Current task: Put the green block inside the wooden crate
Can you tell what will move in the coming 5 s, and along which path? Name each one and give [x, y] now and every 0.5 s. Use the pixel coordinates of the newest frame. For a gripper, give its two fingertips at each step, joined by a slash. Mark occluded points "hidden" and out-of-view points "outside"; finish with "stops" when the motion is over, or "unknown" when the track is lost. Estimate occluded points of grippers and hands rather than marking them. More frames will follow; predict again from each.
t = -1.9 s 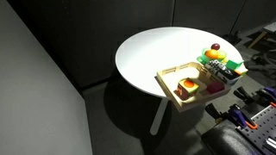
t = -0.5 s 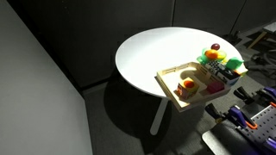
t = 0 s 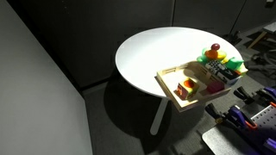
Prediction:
gripper: outside/[269, 8] [262, 12]/[249, 20] [257, 24]/[243, 29] [256, 29]/[243, 34] [256, 30]/[242, 34] [252, 40]/[240, 44] [244, 50]/[233, 55] [239, 55]/[229, 60] [239, 58]/[229, 63] [236, 62]/[230, 65] [236, 61]/[230, 65]

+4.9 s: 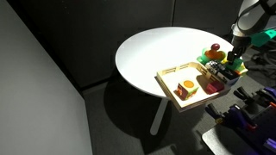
green block: [234, 64] [233, 63] [231, 62] [229, 63] [228, 62] [226, 60] [222, 63] [219, 65] [218, 66] [217, 66] [211, 65]
wooden crate: [192, 86] [192, 86] [191, 86] [188, 87] stops
colourful cube with orange circle: [188, 89] [188, 89] [185, 90] [182, 91] [180, 92] stops
pink block: [215, 88] [215, 88] [214, 89] [211, 90] [208, 91] stops
gripper: [236, 62]/[231, 65] [234, 60]/[229, 63] [233, 59]/[228, 63] [229, 61]/[224, 65] [229, 59]/[224, 63] [229, 56]/[224, 61] [222, 59]/[218, 64] [218, 62]/[215, 67] [218, 62]/[215, 68] [218, 62]/[215, 68] [213, 61]/[209, 67]

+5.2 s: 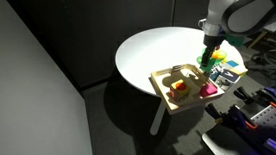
green block: [207, 65] [196, 67] [185, 72] [178, 76] [171, 82] stops
gripper: [208, 61]/[205, 66] [196, 63]/[193, 69] [185, 69]/[181, 73] [183, 71]/[177, 77] [183, 69]/[175, 78] [182, 66]/[174, 74] [188, 62]/[176, 69] [202, 58]/[188, 65] [215, 54]/[200, 63] [221, 50]/[207, 60] [224, 47]/[211, 58]

